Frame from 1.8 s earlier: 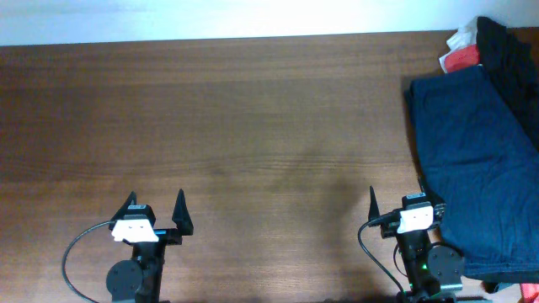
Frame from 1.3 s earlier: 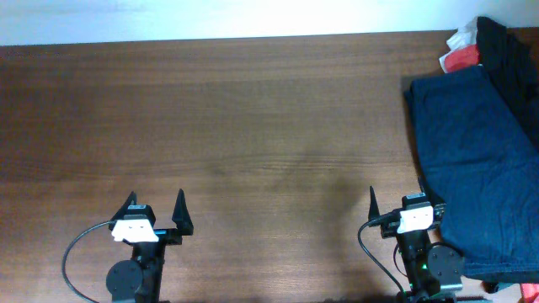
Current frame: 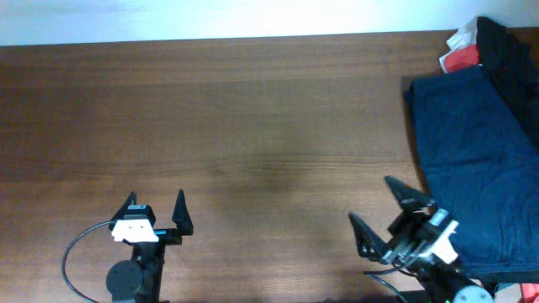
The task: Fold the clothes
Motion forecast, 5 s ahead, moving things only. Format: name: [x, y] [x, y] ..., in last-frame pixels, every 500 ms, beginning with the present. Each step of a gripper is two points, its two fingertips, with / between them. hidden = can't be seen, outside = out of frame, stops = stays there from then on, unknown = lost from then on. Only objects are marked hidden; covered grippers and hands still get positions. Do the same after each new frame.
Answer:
navy blue shorts: [483, 175] [483, 175] [483, 175] [483, 175] [480, 170] [473, 158] [266, 137] [266, 137] [266, 137] [280, 132] [294, 127]
right gripper: [349, 213]/[387, 177] [394, 96]/[439, 89] [400, 96]/[429, 92] [400, 117]/[418, 112] [407, 107]/[414, 105] [399, 83]/[406, 82] [187, 152]/[195, 150] [320, 98]/[353, 98] [334, 141]/[371, 150] [350, 114]/[379, 124] [366, 87]/[387, 98]

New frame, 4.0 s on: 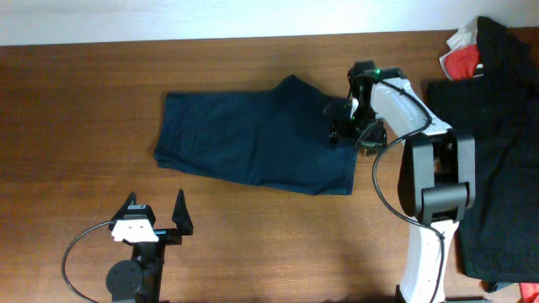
navy blue shorts: [266, 137] [280, 132] [294, 127] [294, 127] [294, 127] [295, 127] [296, 127] [286, 128] [237, 131] [245, 136] [250, 136]
left gripper: [133, 192]/[181, 189] [133, 192]/[181, 189] [133, 192]/[181, 189] [133, 192]/[181, 189] [164, 176]/[210, 193] [181, 160]/[211, 173] [198, 143]/[211, 152] [205, 126]/[206, 132] [172, 102]/[174, 107] [243, 110]/[241, 115] [275, 129]/[271, 132]
right gripper: [334, 141]/[371, 150] [350, 114]/[379, 124] [366, 87]/[387, 98] [466, 79]/[487, 91] stops

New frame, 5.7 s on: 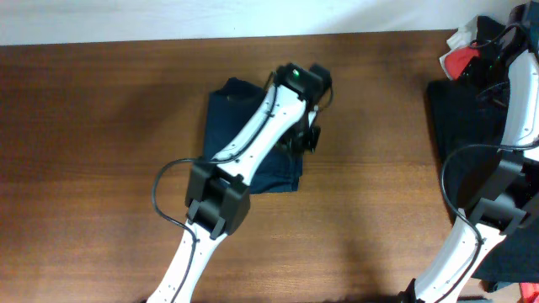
navy blue shorts: [253, 137] [210, 121] [158, 106] [88, 95] [75, 87] [74, 85] [75, 82] [77, 76] stops
left gripper: [307, 149]/[290, 152] [211, 129]/[204, 135] [122, 116]/[122, 122] [70, 124]/[69, 129] [63, 117]/[60, 126] [53, 107]/[47, 128] [55, 102]/[47, 129] [64, 91]/[62, 113] [35, 63]/[66, 88] [103, 136]/[144, 152] [150, 189]/[197, 197]

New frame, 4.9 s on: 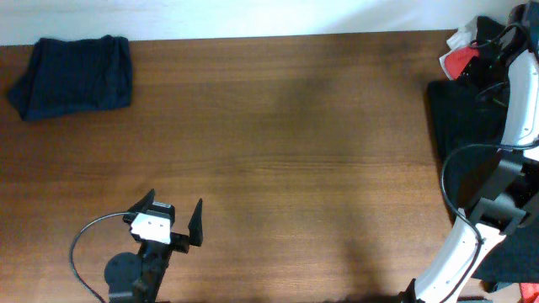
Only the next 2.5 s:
left gripper: [153, 189]/[200, 199] [139, 189]/[188, 193] stops
right gripper: [463, 79]/[485, 91] [463, 79]/[485, 91] [437, 74]/[470, 82] [415, 122]/[454, 129] [398, 170]/[440, 176] [382, 179]/[427, 179]

